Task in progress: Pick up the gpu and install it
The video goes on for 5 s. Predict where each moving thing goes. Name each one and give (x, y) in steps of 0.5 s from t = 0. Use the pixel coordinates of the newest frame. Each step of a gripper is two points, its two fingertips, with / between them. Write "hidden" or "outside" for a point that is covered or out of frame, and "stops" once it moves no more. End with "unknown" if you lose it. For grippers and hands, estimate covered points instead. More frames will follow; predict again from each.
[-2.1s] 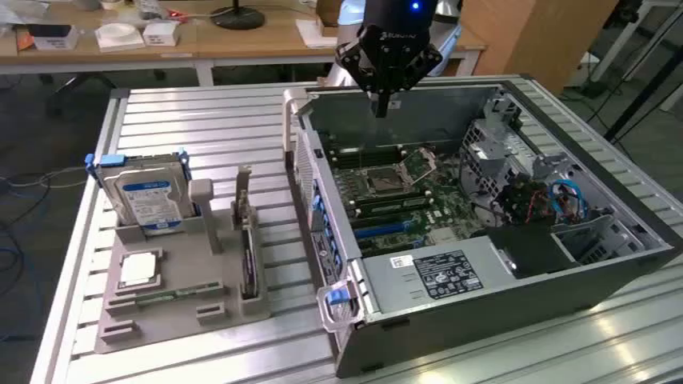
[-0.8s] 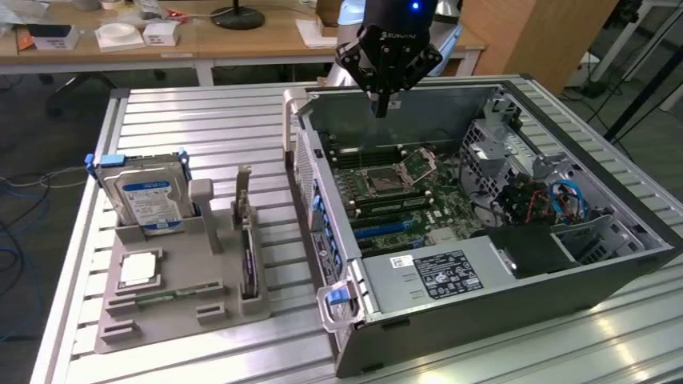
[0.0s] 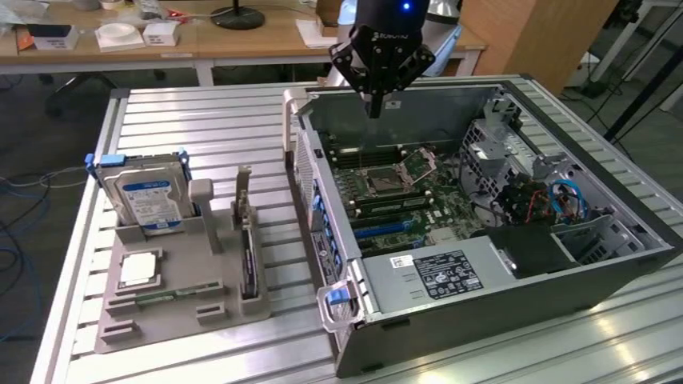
gripper: (371, 114)/(370, 114) (369, 114)/(369, 114) (368, 114)/(368, 114) (367, 114)/(366, 114) (365, 115)/(364, 115) (362, 115)/(361, 115) (357, 116)/(357, 116) (356, 117)/(355, 117) (351, 117)/(351, 117) stops

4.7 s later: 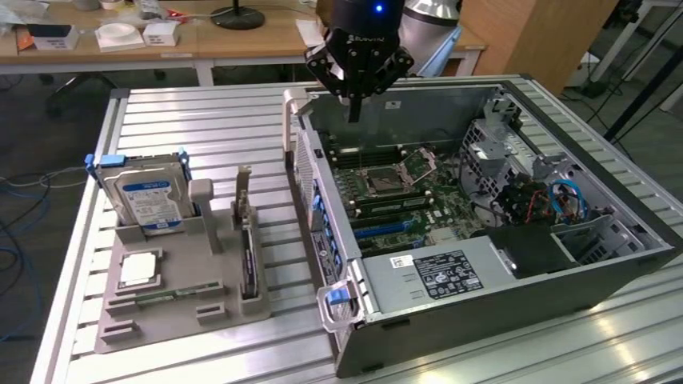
gripper: (350, 118)/(350, 118) (348, 118)/(348, 118) (343, 119)/(342, 119) (339, 119)/(339, 119) (336, 120)/(336, 120) (335, 121)/(335, 121) (332, 122)/(332, 122) (330, 123)/(329, 123) (326, 123)/(326, 123) (321, 125)/(320, 125) (317, 126)/(316, 126)

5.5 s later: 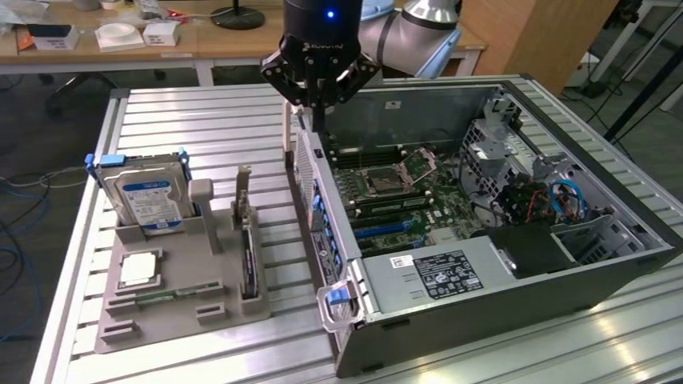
gripper: (316, 128)/(315, 128) (315, 130)/(315, 130) (314, 132)/(314, 132) (306, 135)/(306, 135) (295, 138)/(294, 138) (292, 139)/(291, 139) (289, 140)/(288, 140) (286, 141)/(286, 141) (284, 142)/(283, 142) stops

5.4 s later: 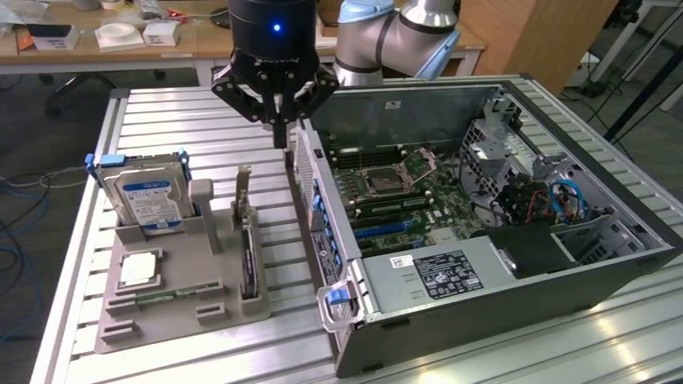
gripper: (279, 144)/(278, 144) (275, 145)/(275, 145) (272, 146)/(271, 146) (271, 146)/(270, 146) (268, 147)/(267, 147) (264, 148)/(264, 148) (258, 149)/(258, 149) (252, 150)/(252, 150) (244, 151)/(244, 151) (238, 152)/(238, 152) (233, 153)/(233, 153)

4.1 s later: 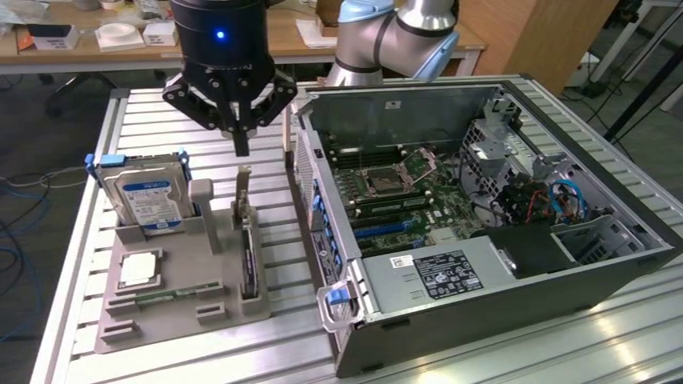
gripper: (243, 151)/(242, 151) (237, 153)/(237, 153) (232, 153)/(232, 153) (227, 154)/(226, 154) (227, 154)/(226, 154) (227, 154)/(226, 154) (230, 154)/(222, 155) (238, 153)/(214, 155) (245, 152)/(206, 154) stops

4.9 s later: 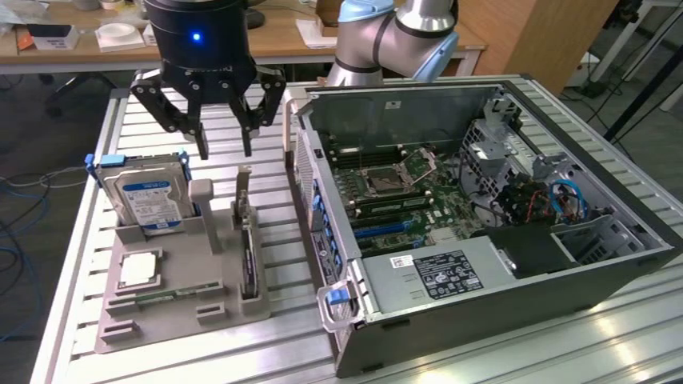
gripper: (245, 152)/(206, 154) (245, 153)/(206, 155) (246, 154)/(206, 157) (246, 157)/(207, 160) (246, 161)/(208, 164) (247, 165)/(210, 168) (248, 169)/(211, 172) (249, 174)/(212, 176) (250, 178)/(213, 181) (250, 183)/(214, 186) (251, 188)/(216, 190)

